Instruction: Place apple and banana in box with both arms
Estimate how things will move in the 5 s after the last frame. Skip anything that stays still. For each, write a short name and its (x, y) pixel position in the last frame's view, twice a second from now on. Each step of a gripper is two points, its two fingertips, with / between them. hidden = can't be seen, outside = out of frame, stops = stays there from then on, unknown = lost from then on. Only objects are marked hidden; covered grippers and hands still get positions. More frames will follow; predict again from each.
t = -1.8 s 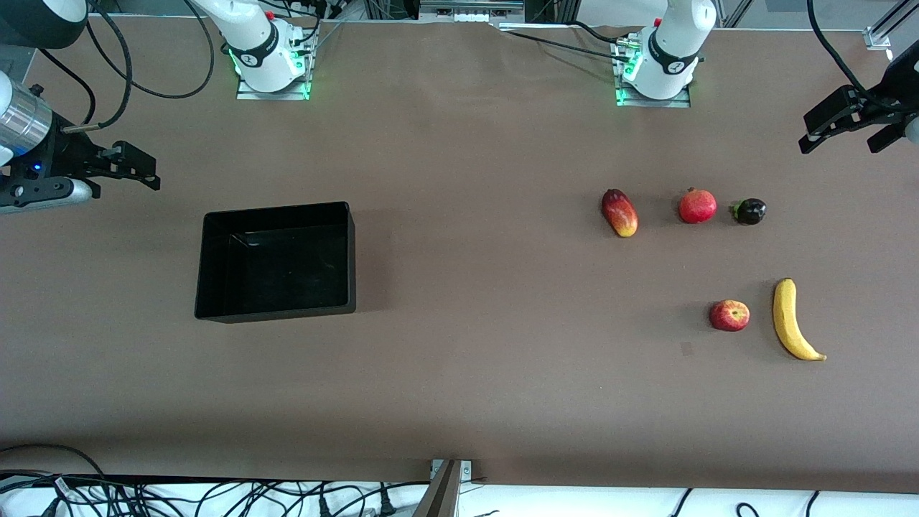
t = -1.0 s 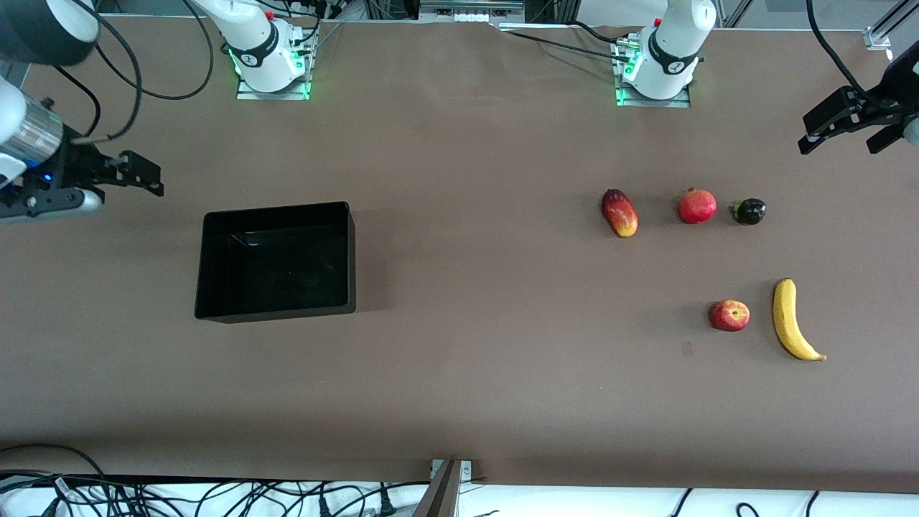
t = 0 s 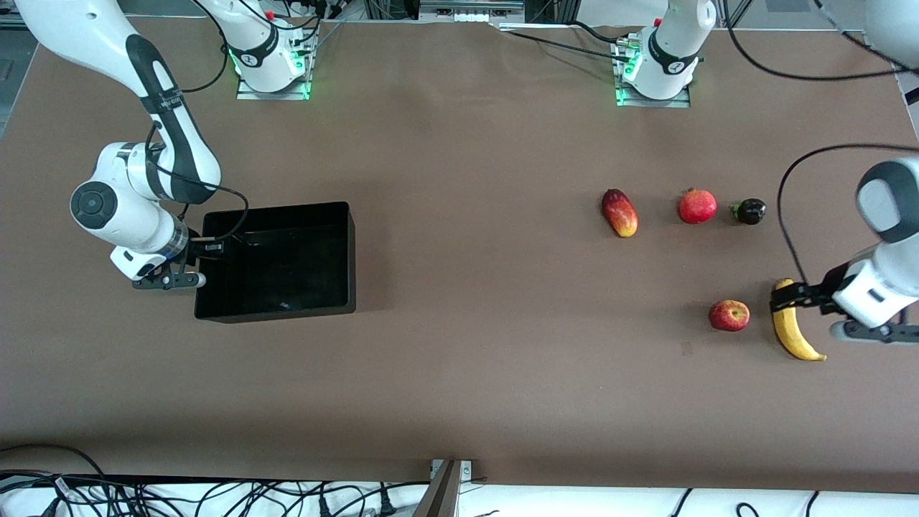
black box: (276, 261) (276, 261) (320, 260) (379, 255) (489, 239) (529, 255) stops
red apple: (729, 314) (729, 314) (729, 314) (729, 314) (730, 315) (734, 315) (692, 288) (632, 252) hidden hidden hidden
robot's left gripper: (775, 307)/(821, 310) (728, 331)/(769, 332) (712, 333)/(750, 333) (709, 328)/(747, 329) (711, 328)/(744, 328) (716, 328)/(741, 328) (704, 309)/(729, 306) (615, 268)/(642, 262) (547, 237)/(573, 233) (507, 238)/(531, 235) (504, 242)/(527, 240)
robot's right gripper: (194, 262)/(231, 260) (213, 260)/(225, 259) (217, 265)/(218, 264) (301, 262)/(303, 261) (413, 234)/(415, 234) (458, 244)/(459, 244) (465, 244)/(466, 244) (444, 252)/(470, 253) (320, 262)/(367, 267) (209, 222)/(261, 223) (154, 191)/(205, 189)

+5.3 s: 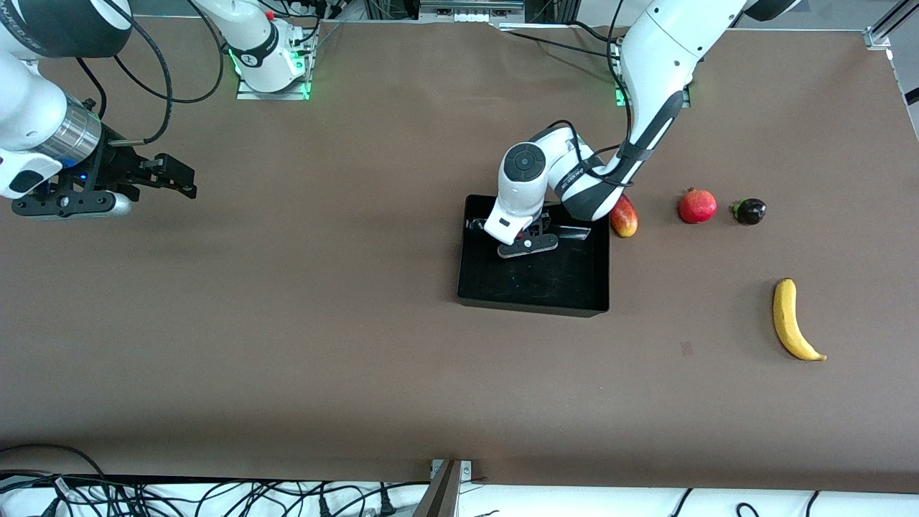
yellow banana: (791, 323) (791, 323) (791, 323) (791, 323) (791, 323) (792, 324) (762, 305) (656, 267) (599, 256) (563, 253) (556, 258)
robot's left gripper: (502, 241)/(530, 235) (542, 263)/(580, 248) (692, 292)/(737, 290) (775, 308)/(820, 315) (764, 321)/(805, 329) (773, 325)/(790, 328) (752, 304)/(767, 306) (636, 271)/(651, 272) (563, 247)/(578, 249) (542, 247)/(555, 249) (535, 257)/(548, 259)
robot's right gripper: (140, 196)/(192, 193) (132, 199)/(186, 196) (118, 200)/(176, 197) (112, 201)/(170, 199) (109, 204)/(167, 202) stops

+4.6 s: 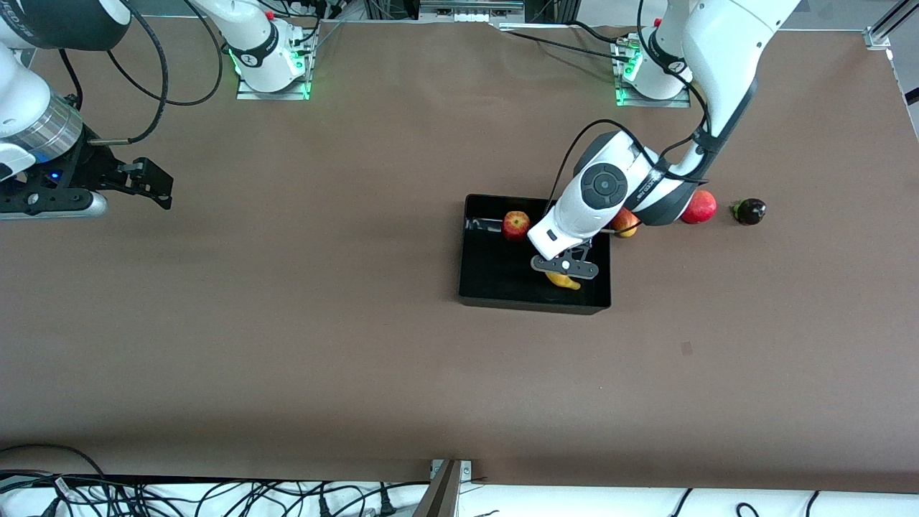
robot's left gripper: (541, 248)/(555, 250) (536, 258)/(549, 260) (540, 264)/(564, 264) (584, 254)/(627, 247) (732, 184)/(783, 182) (796, 161)/(856, 157) (797, 154)/(859, 152) (796, 150)/(859, 149) stops

